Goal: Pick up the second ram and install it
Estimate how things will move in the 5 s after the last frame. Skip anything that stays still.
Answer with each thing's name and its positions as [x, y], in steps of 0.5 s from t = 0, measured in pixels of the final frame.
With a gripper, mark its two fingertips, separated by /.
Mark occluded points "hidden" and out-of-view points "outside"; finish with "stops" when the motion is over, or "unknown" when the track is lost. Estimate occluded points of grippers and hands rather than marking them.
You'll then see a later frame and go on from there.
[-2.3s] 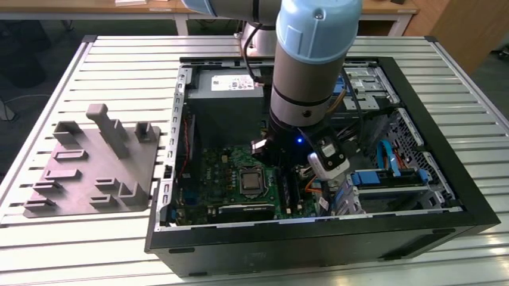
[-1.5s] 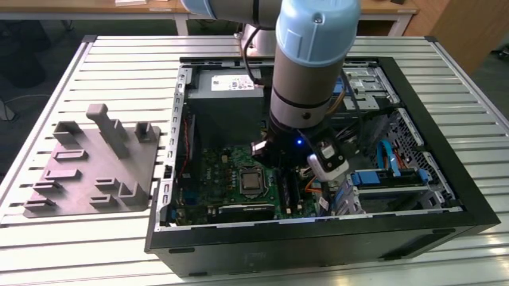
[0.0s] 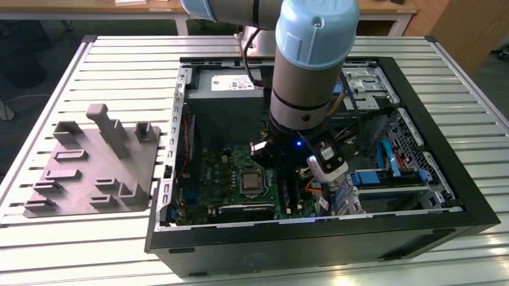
gripper: [291, 174]/[282, 175] [292, 168]/[283, 168] [288, 165]/[287, 165] [288, 164]/[288, 164] [288, 164]/[288, 164] [288, 164]/[288, 164] [288, 163]/[287, 163] [285, 157]/[285, 157] [284, 153]/[283, 153] stops

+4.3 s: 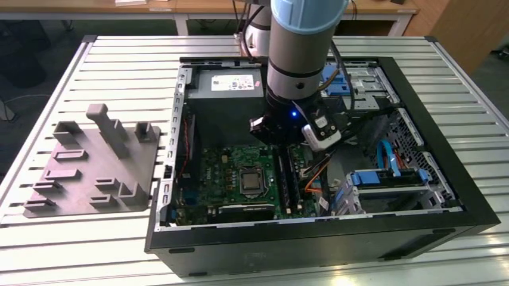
gripper: [283, 153]/[283, 153] [283, 153]/[282, 153] [283, 151]/[283, 151] [283, 150]/[283, 150] [284, 152]/[283, 152] [285, 159]/[285, 159] [287, 169]/[287, 169] [289, 179]/[288, 179] [290, 186]/[289, 186] [290, 190]/[289, 190] [290, 191]/[289, 191]

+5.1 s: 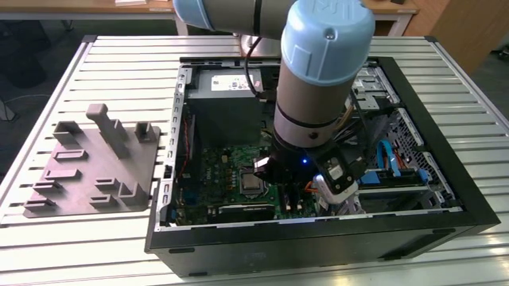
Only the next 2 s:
gripper: [290, 191]/[289, 191] [290, 188]/[290, 188] [288, 178]/[288, 178] [287, 169]/[286, 169] [288, 165]/[287, 165]

